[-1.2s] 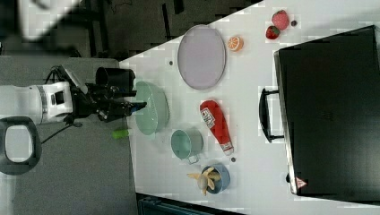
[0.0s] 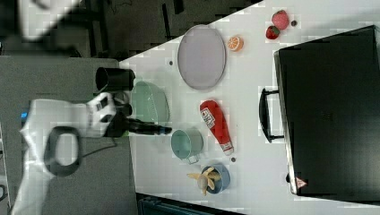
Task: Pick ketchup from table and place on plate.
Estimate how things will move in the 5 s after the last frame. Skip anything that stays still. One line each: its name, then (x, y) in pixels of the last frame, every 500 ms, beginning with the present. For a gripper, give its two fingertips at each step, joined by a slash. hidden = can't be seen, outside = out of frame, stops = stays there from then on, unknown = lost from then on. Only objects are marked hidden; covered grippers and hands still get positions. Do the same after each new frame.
red ketchup bottle: (216, 125) (216, 125) (216, 125) (215, 124) (210, 120) (199, 120) (173, 114) (175, 94) (189, 75) (199, 64) (205, 62)
black robot gripper: (172, 129)/(167, 131) (196, 124)/(191, 125) (213, 122)/(207, 122) (226, 121)/(216, 121) (222, 117)/(214, 118) (212, 117)/(205, 118) (187, 112)/(181, 113) (189, 93)/(183, 94) (203, 75)/(196, 76) (211, 64)/(204, 64) (204, 60)/(197, 62)

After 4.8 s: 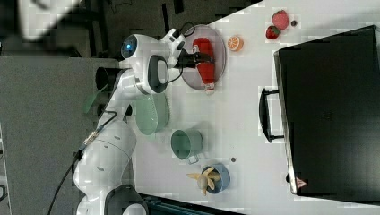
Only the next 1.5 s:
black robot gripper: (214, 59)/(207, 61) (189, 61)/(181, 63) (163, 75)/(153, 73) (136, 99)/(124, 88)

